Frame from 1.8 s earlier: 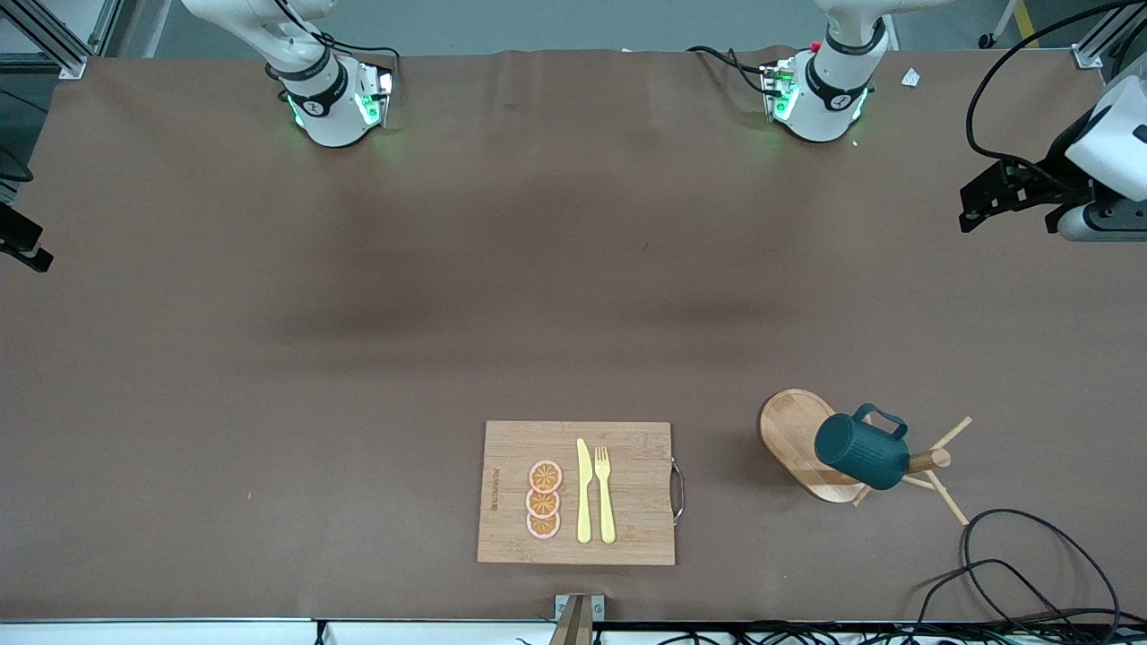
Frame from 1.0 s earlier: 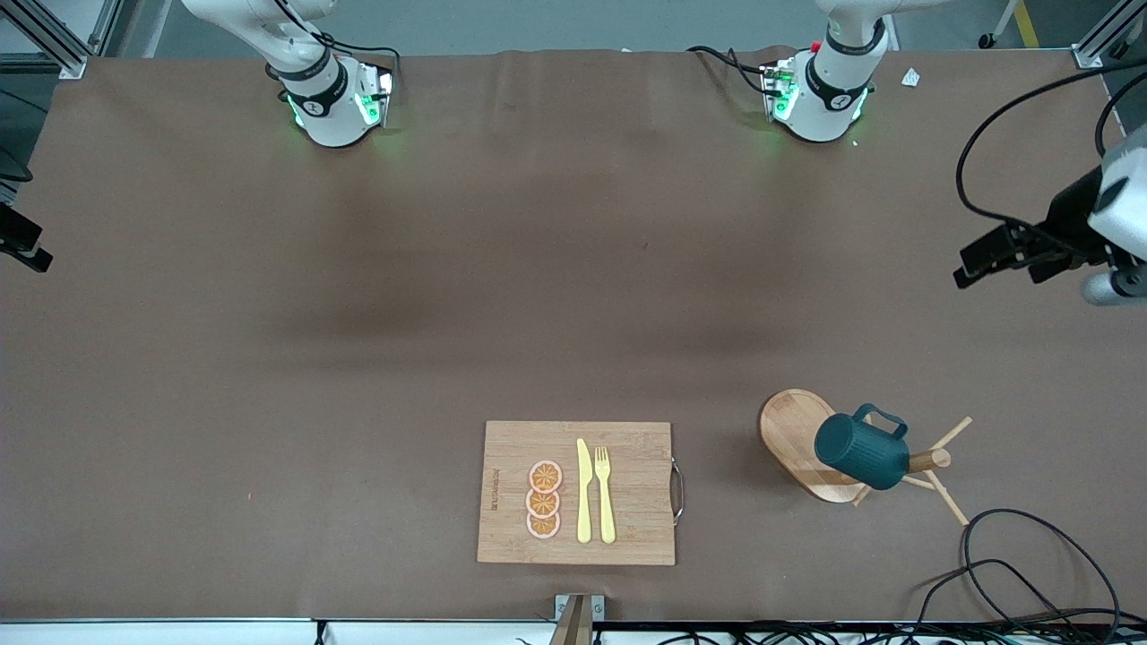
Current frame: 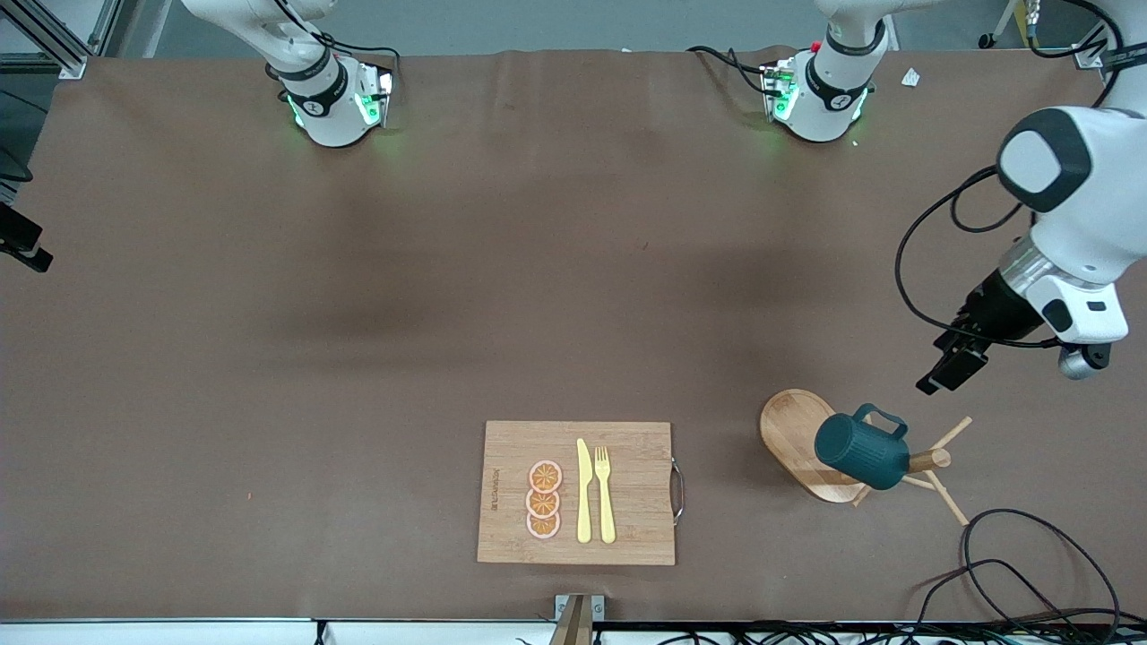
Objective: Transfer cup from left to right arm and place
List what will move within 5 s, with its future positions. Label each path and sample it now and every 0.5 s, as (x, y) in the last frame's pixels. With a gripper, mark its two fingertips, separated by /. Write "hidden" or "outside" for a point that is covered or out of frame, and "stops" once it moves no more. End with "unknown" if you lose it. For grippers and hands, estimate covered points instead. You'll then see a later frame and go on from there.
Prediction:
dark teal cup: (862, 448) (862, 448) (862, 448) (862, 448) (862, 448) (862, 452) (859, 454) (855, 456) (845, 454) (796, 435) (737, 413)
robot's left gripper: (924, 390)/(940, 350) (910, 416)/(905, 371) (895, 444)/(876, 399) (887, 460)/(868, 415) (885, 467)/(866, 422) (879, 472)/(861, 429) (870, 473)/(854, 436) (866, 474)/(850, 437) (858, 471)/(841, 433) (802, 449)/(791, 412) (727, 421)/(735, 391)

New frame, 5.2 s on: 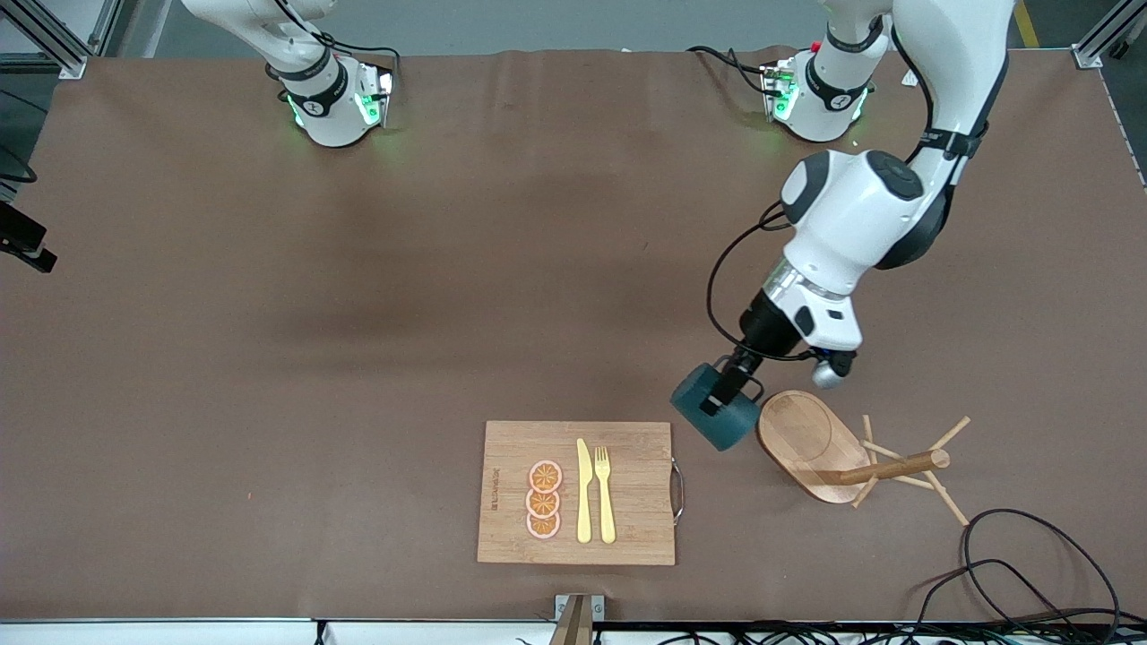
dark teal cup: (717, 405) (665, 404) (618, 413) (608, 403) (577, 380) (542, 352) (527, 337) (516, 320) (511, 308) stops
robot's left gripper: (704, 411)/(720, 385) (647, 399)/(677, 383) (593, 405)/(629, 395) (581, 389)/(623, 382) (550, 373)/(592, 364) (518, 344)/(559, 339) (508, 329)/(546, 327) (498, 299)/(530, 298) (488, 270)/(530, 267) (491, 224)/(535, 209) (528, 218)/(570, 188)
robot's right gripper: outside/(49, 266) outside/(49, 266) outside/(50, 266) outside/(50, 266) outside/(50, 266) outside/(50, 266) outside/(50, 266) outside/(51, 266) outside/(51, 266) outside/(79, 273) (102, 306)/(176, 299)

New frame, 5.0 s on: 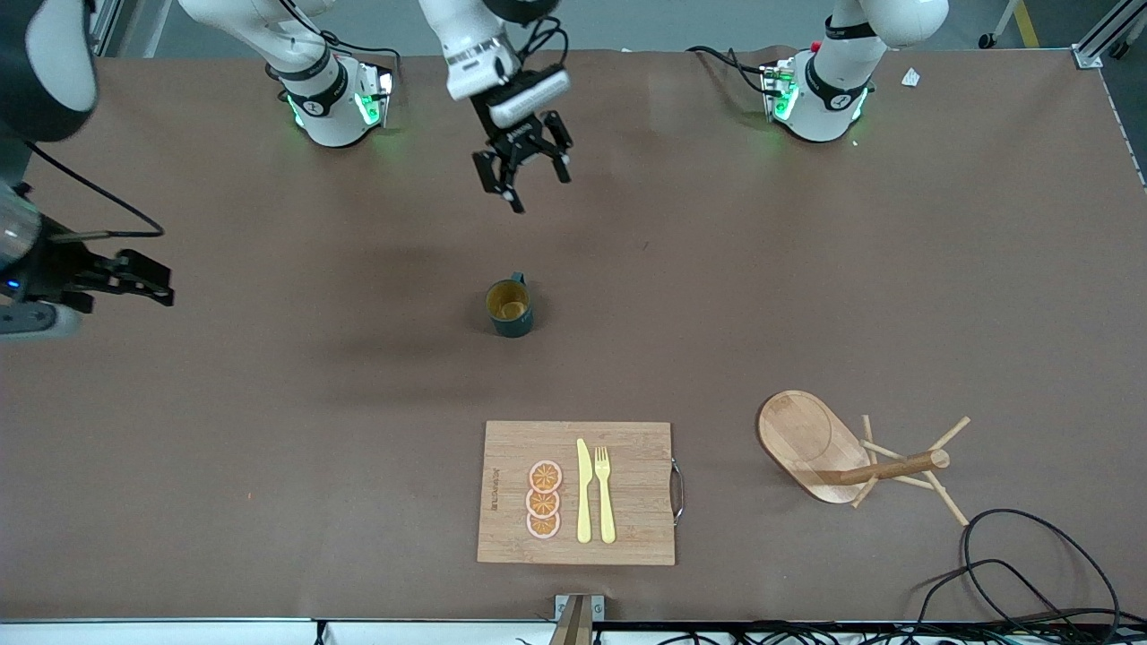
dark teal cup: (511, 308) (511, 308) (511, 308) (511, 308) (511, 309) (489, 324) (410, 362) (288, 392) (270, 400) stops
robot's left gripper: (521, 212)/(564, 184) (657, 308)/(697, 262) (788, 357)/(830, 308) (939, 342)/(996, 299) (1016, 297)/(1082, 264) (1059, 261)/(1129, 240) (1016, 243)/(1088, 229) (995, 232)/(1068, 221) (962, 228)/(1036, 221) (965, 228)/(1039, 221) (972, 229)/(1046, 221)
robot's right gripper: (93, 305)/(168, 298) (265, 332)/(322, 324) (417, 316)/(468, 318) (453, 310)/(500, 312) (472, 314)/(503, 315) (486, 318)/(489, 318) (386, 381)/(388, 379) (262, 412)/(263, 410) (251, 422)/(253, 419) (220, 444)/(240, 418) (132, 417)/(190, 385)

